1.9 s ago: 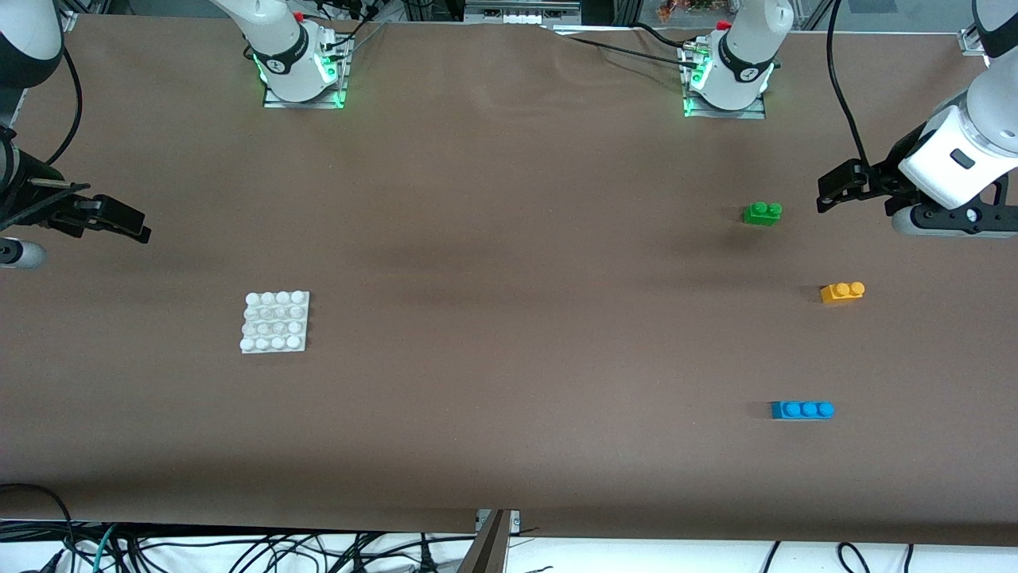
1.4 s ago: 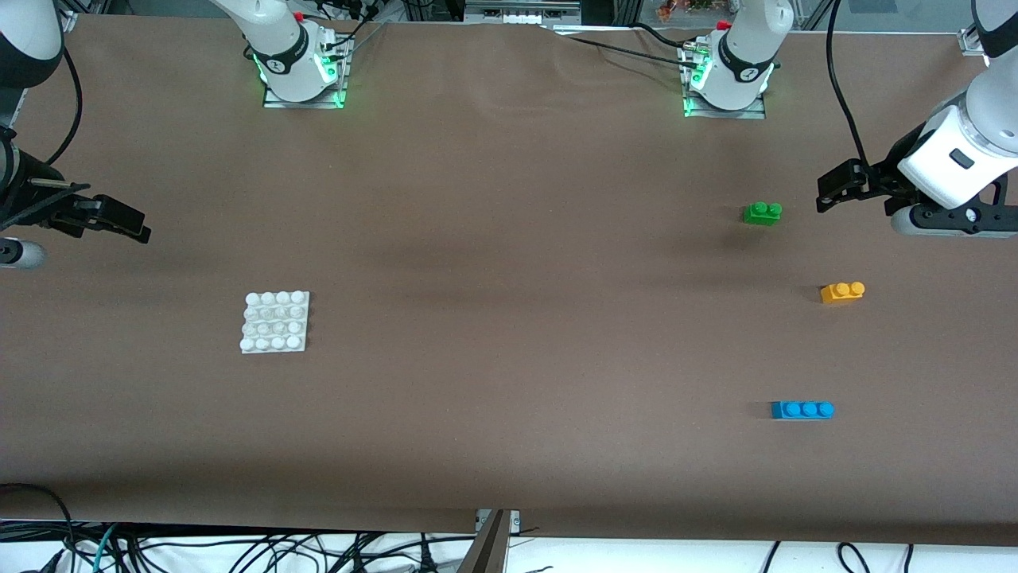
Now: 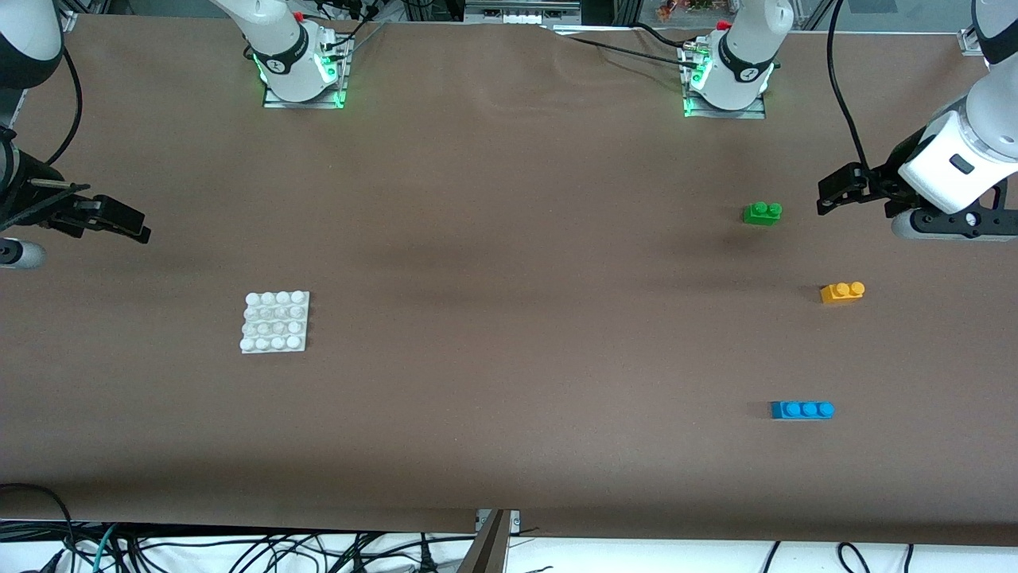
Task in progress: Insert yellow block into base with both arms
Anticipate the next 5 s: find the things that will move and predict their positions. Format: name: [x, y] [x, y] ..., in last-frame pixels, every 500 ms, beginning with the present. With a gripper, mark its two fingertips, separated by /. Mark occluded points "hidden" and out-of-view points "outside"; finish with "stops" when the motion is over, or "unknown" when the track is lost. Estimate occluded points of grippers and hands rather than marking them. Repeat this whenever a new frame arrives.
robot's right gripper: [84, 231]/[144, 237] [84, 231]/[144, 237] [85, 231]/[145, 237] [92, 234]/[151, 240] [147, 277]/[199, 283] [179, 316]/[224, 323] [210, 319]/[247, 326] [222, 316]/[258, 321] [226, 315]/[262, 319] [234, 315]/[269, 319] [240, 315]/[272, 318]

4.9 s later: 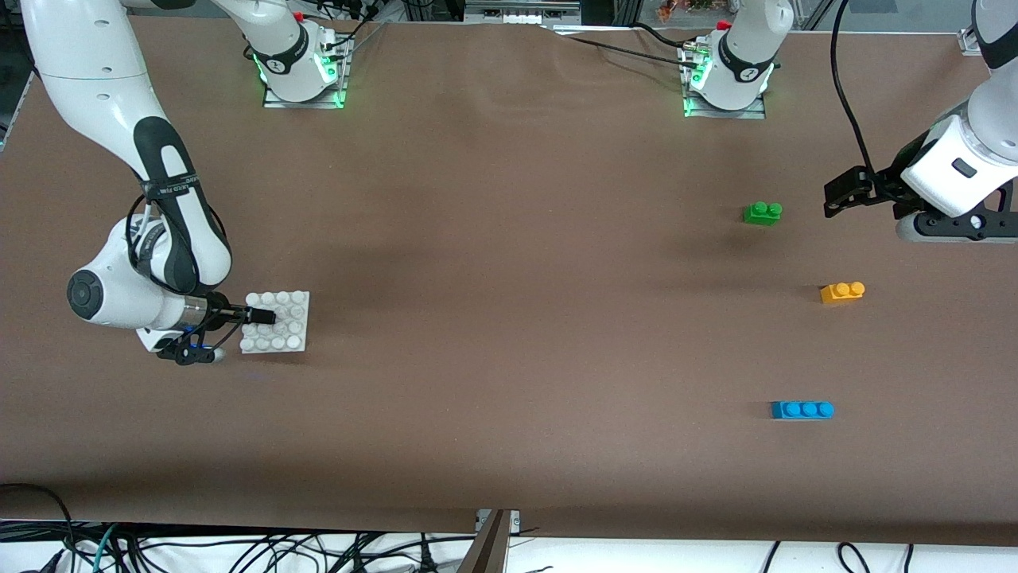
white studded base: [275, 322] [276, 322] [288, 323] [319, 321] [352, 320] [373, 319] [394, 318] [421, 317] [449, 315] [481, 314] [504, 311]
robot's right gripper: [238, 315]/[272, 318] [245, 316]/[272, 318] [259, 317]/[284, 319] [288, 315]/[313, 317] [321, 311]/[346, 315] [343, 310]/[368, 314] [363, 310]/[389, 313] [390, 308]/[416, 311] [419, 307]/[445, 310] [449, 306]/[476, 310] [475, 303]/[501, 306]

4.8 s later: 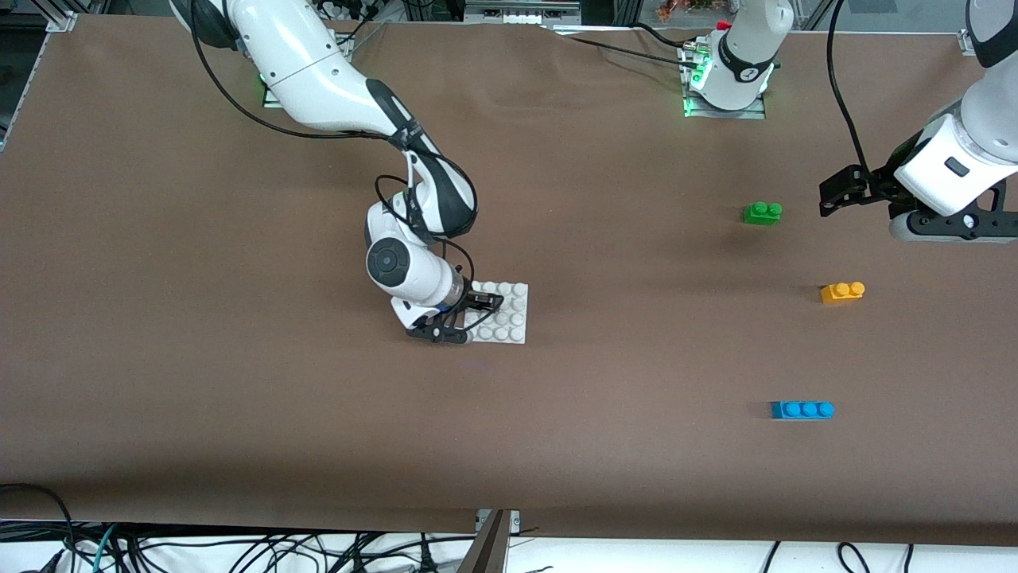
white studded base: [496, 312] [515, 309] [537, 306] [549, 302] [560, 299] stops
robot's left gripper: [824, 210]/[888, 211] [825, 210]/[888, 212] [826, 211]/[889, 212] [827, 211]/[890, 212] [828, 215]/[890, 216] [828, 216]/[890, 216] [832, 221]/[892, 219] [853, 231]/[911, 226] [861, 260]/[914, 255] [869, 265]/[920, 260] [872, 263]/[924, 258]
robot's right gripper: [465, 305]/[492, 308] [485, 301]/[512, 304] [506, 299]/[533, 301] [519, 295]/[547, 297] [535, 292]/[564, 293] [525, 293]/[559, 296] [509, 296]/[545, 300] [438, 297]/[482, 300] [349, 295]/[395, 297] [259, 288]/[308, 294] [176, 250]/[227, 260]

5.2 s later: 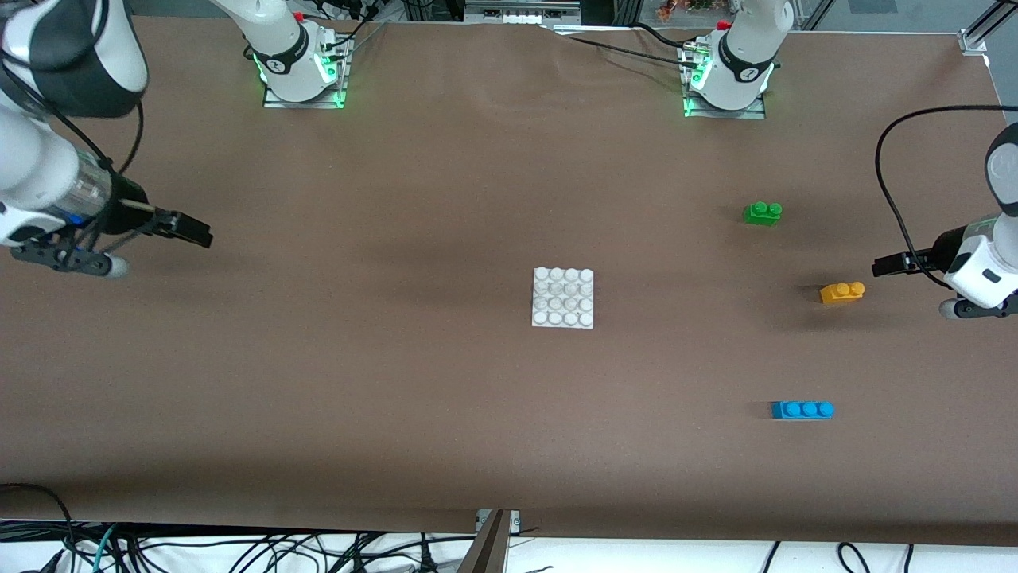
yellow block: [843, 293] [843, 293] [843, 293] [843, 293] [843, 293] [844, 292] [834, 281] [734, 258] [629, 255] hidden hidden
robot's left gripper: [876, 269]/[926, 264] [862, 283]/[907, 279] [833, 288]/[875, 286] [826, 289]/[866, 288] [827, 292]/[867, 291] [830, 291]/[858, 291] [835, 276]/[868, 279] [722, 249]/[756, 256] [606, 245]/[639, 248] [557, 274]/[588, 276] [545, 273]/[575, 275]
robot's right gripper: [155, 231]/[207, 242] [117, 184]/[175, 195] [106, 178]/[164, 190] [92, 184]/[152, 192] [84, 185]/[144, 193] [87, 191]/[147, 198] stops

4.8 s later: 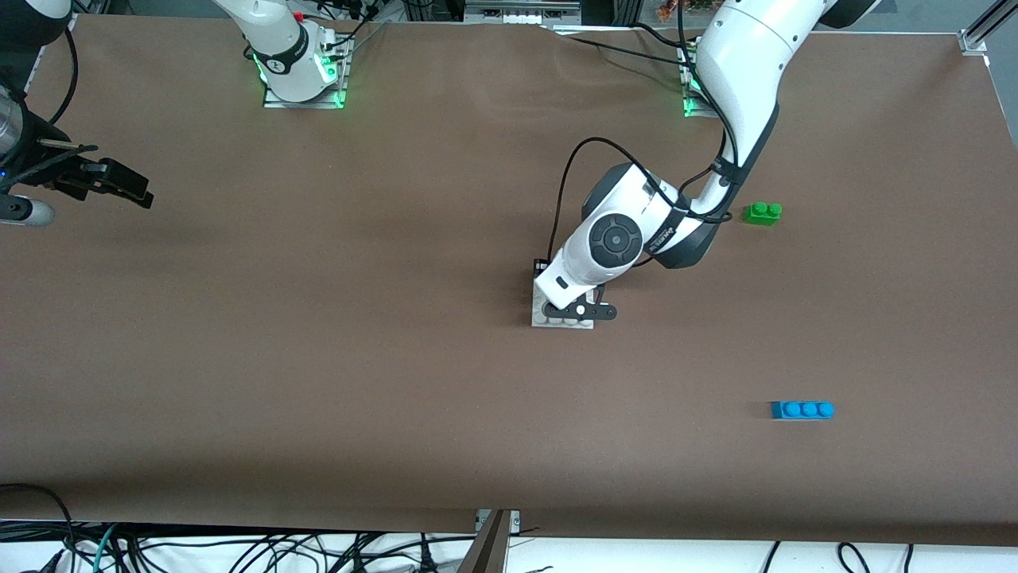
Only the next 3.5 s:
robot's left gripper: [547, 274]/[577, 276] [552, 278]/[582, 279] [552, 281]/[582, 282] [551, 282]/[580, 283] [550, 284]/[579, 284] [548, 289]/[589, 290] [590, 295]/[636, 293] [711, 211]/[768, 207]

